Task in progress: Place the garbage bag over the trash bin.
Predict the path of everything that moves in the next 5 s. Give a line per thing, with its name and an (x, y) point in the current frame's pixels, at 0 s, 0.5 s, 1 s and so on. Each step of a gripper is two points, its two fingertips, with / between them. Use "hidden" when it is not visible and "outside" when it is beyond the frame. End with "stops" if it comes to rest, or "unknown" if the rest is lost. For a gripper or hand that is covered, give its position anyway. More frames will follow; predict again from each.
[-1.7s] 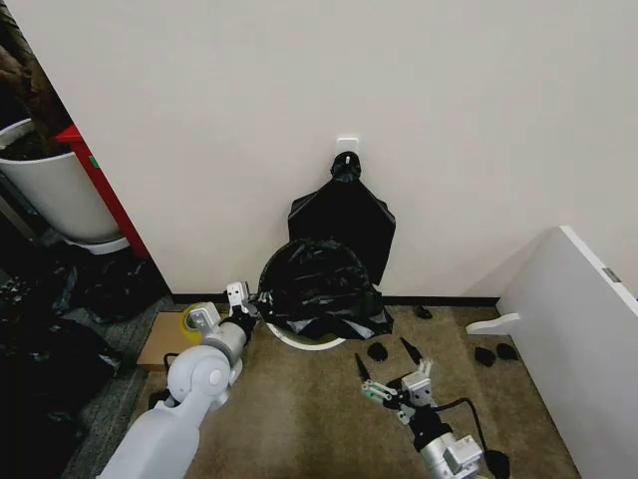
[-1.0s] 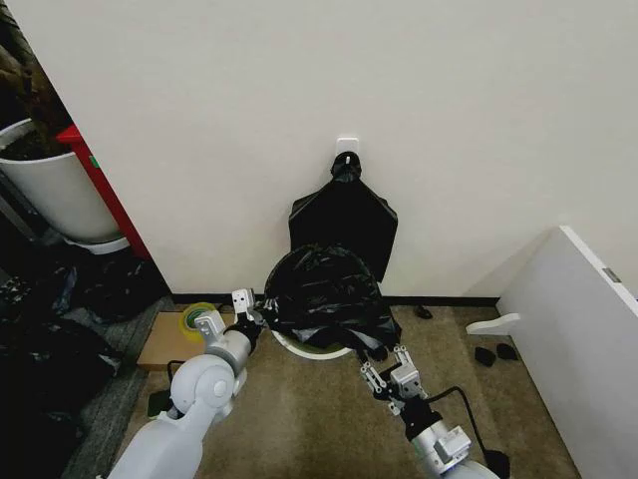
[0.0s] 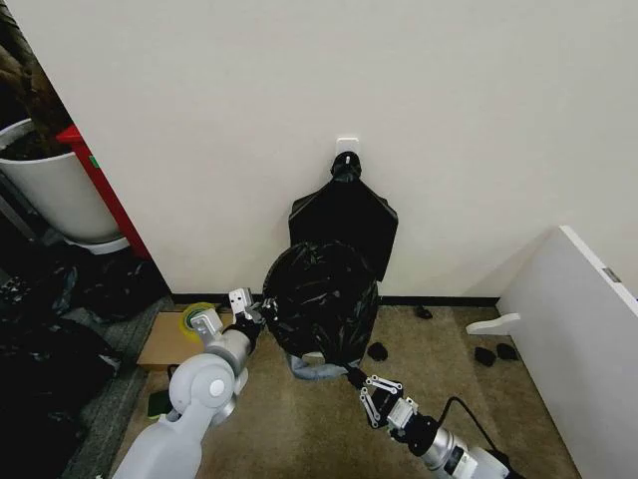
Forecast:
black garbage bag: (321, 305) (319, 302) (317, 303) (320, 304) (321, 302) (319, 300) (318, 296) (318, 292) (320, 291) (321, 294) (320, 297)
white trash bin: (320, 300) (320, 295) (319, 295) (322, 295) (324, 294) (322, 292) (321, 289) stops
robot's right gripper: (341, 366)/(341, 367) (356, 354)/(349, 363) (348, 358)/(346, 361) (349, 361)/(349, 361) (366, 353)/(364, 356) (385, 330)/(365, 337) (368, 342)/(350, 336) (360, 352)/(337, 358) (352, 347)/(341, 351) (356, 359)/(355, 359) (355, 367)/(353, 370)

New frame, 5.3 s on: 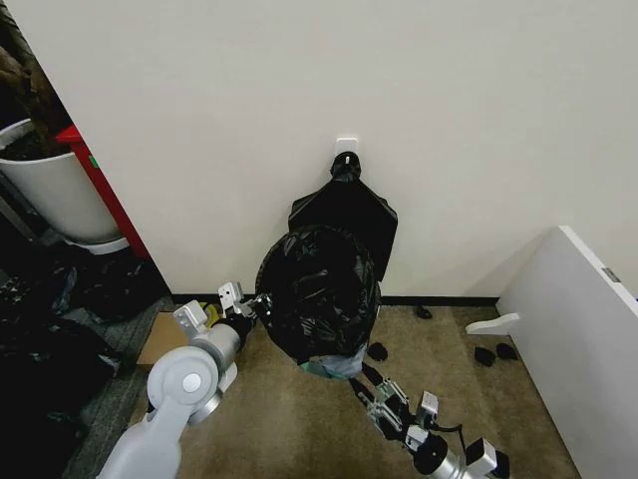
black garbage bag: (319, 298) (320, 298) (320, 297) (321, 296) (323, 294) (328, 295) (317, 300) (314, 304) (332, 312) (360, 322) (357, 333)
white trash bin: (320, 287) (321, 289) (322, 289) (323, 289) (324, 289) (327, 293) (317, 296) (315, 302) (332, 310) (357, 319) (356, 330)
robot's left gripper: (273, 290)/(274, 290) (274, 291)/(274, 290) (275, 292)/(275, 292) (276, 292)/(277, 292) (278, 291)/(278, 291) (281, 299)/(281, 299) (271, 300)/(271, 300) (269, 301)/(269, 300) (285, 295)/(285, 295) (312, 299)/(312, 299) (312, 305)/(312, 305)
robot's right gripper: (358, 365)/(351, 377) (361, 361)/(347, 387) (357, 346)/(341, 365) (351, 352)/(344, 361) (354, 356)/(354, 356) (371, 343)/(367, 347) (396, 365)/(389, 397) (377, 300)/(363, 313) (373, 301)/(373, 301) (365, 301)/(365, 301) (375, 295)/(375, 295)

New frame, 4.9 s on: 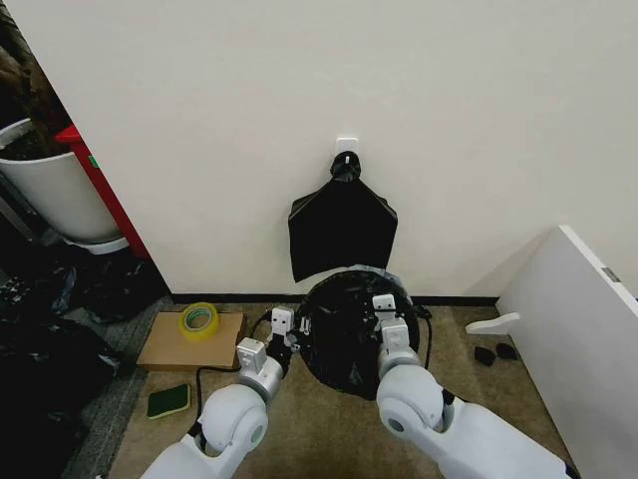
robot's right gripper: (376, 297)/(376, 297) (372, 295)/(372, 295) (361, 307)/(361, 307) (368, 303)/(368, 303) (375, 299)/(375, 299) (351, 343)/(351, 343) (365, 334)/(365, 334) (363, 351)/(363, 352) (365, 349)/(364, 349) (369, 327)/(369, 327) (369, 334)/(369, 334)

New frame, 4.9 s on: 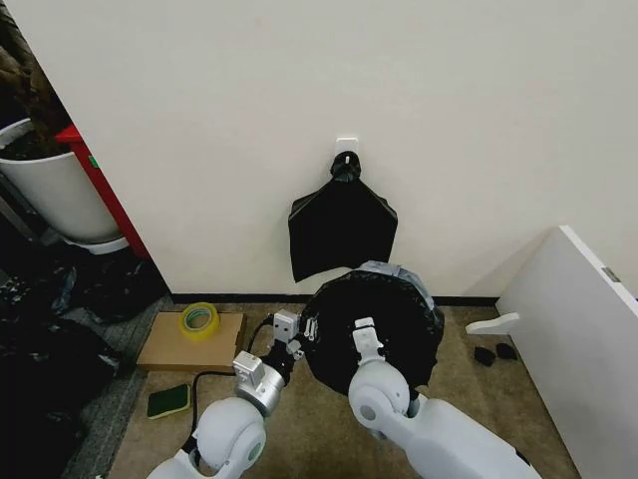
black garbage bag: (371, 331) (361, 331) (352, 330) (343, 330) (337, 334) (336, 338) (339, 340) (341, 340) (341, 339) (337, 333) (327, 324)
white trash bin: (367, 328) (359, 328) (350, 327) (343, 326) (338, 326) (337, 326) (340, 328) (342, 329) (343, 328) (339, 325) (329, 320)
robot's left gripper: (320, 301)/(320, 301) (317, 300)/(317, 300) (306, 297)/(306, 297) (297, 301)/(297, 301) (292, 297)/(293, 297) (294, 302)/(294, 302) (298, 302)/(298, 302) (299, 302)/(300, 302) (299, 301)/(300, 301) (300, 300)/(300, 300) (276, 300)/(277, 300)
robot's right gripper: (365, 336)/(365, 336) (373, 321)/(373, 321) (349, 330)/(349, 330) (351, 269)/(338, 272) (381, 244)/(352, 278) (401, 253)/(377, 291) (401, 258)/(378, 292) (421, 249)/(394, 280) (398, 253)/(373, 286) (411, 249)/(385, 278) (427, 223)/(385, 241)

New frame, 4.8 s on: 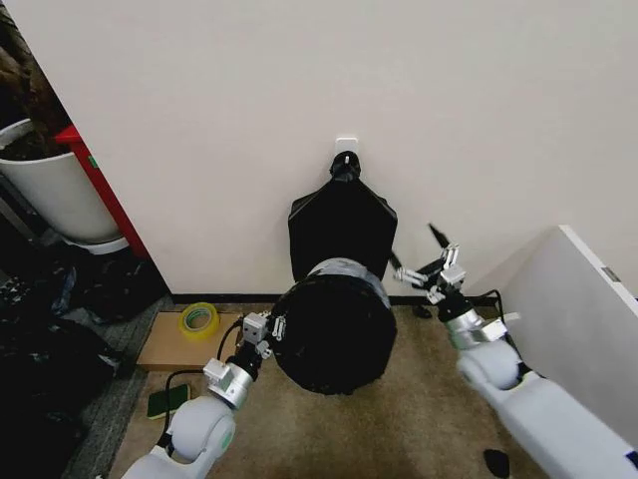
black garbage bag: (334, 328) (315, 317) (297, 305) (283, 296) (285, 300) (290, 301) (295, 302) (299, 298) (303, 306) (307, 339) (309, 364)
white trash bin: (335, 323) (319, 314) (304, 305) (292, 298) (295, 301) (299, 302) (303, 302) (307, 300) (309, 309) (310, 341) (310, 367)
robot's left gripper: (286, 299)/(287, 299) (278, 320)/(278, 320) (262, 325)/(263, 324) (246, 312)/(246, 311) (248, 314)/(248, 314) (252, 314)/(252, 314) (255, 312)/(256, 312) (262, 314)/(263, 314) (262, 317)/(262, 317) (271, 341)/(271, 341) (265, 365)/(265, 364)
robot's right gripper: (431, 222)/(392, 239) (419, 237)/(376, 255) (404, 251)/(363, 273) (381, 287)/(348, 320) (373, 297)/(342, 330) (378, 288)/(348, 323) (360, 304)/(335, 343) (378, 286)/(351, 318) (391, 275)/(362, 307) (406, 246)/(366, 277) (394, 253)/(354, 286)

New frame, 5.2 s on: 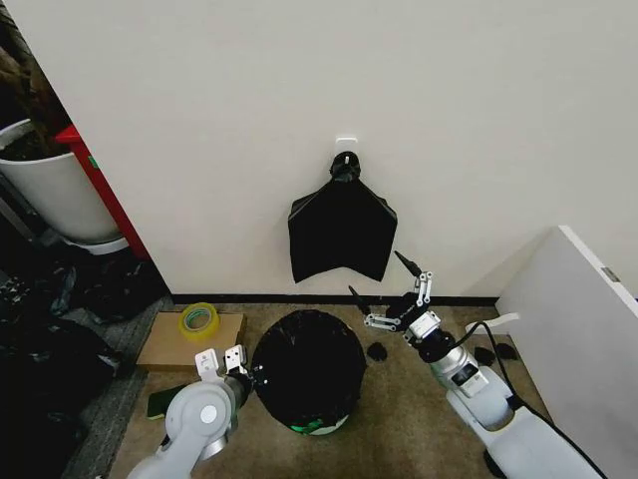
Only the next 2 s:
robot's left gripper: (264, 369)/(267, 368) (249, 373)/(272, 365) (227, 351)/(265, 342) (185, 259)/(236, 262) (134, 267)/(183, 268)
robot's right gripper: (394, 255)/(355, 287) (395, 257)/(356, 290) (405, 255)/(364, 285) (460, 251)/(410, 259) (465, 260)/(415, 266)

